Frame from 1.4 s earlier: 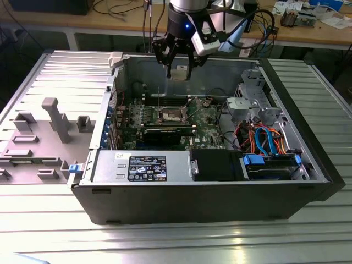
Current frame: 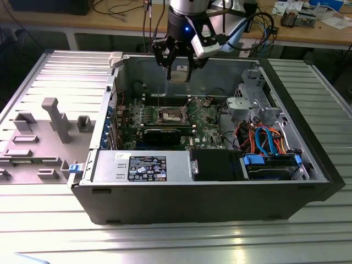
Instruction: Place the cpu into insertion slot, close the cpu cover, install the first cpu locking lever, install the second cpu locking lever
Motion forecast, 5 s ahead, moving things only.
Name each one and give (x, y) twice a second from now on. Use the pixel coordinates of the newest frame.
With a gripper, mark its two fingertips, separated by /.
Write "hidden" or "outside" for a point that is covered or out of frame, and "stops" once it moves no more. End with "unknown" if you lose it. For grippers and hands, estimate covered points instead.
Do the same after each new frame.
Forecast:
square silver CPU: (178, 76) (178, 77) (178, 77) (178, 78) (178, 79) (178, 80) (178, 82) (178, 83) (177, 85) (177, 87) (176, 89)
gripper: (187, 79)/(170, 78) (187, 80)/(170, 79) (187, 81)/(170, 80) (187, 81)/(170, 80) (187, 82)/(170, 81) (187, 83)/(170, 82) (186, 84)/(170, 83) (186, 85)/(169, 85) (185, 87)/(168, 87) (185, 89)/(168, 89) (184, 92)/(167, 91)

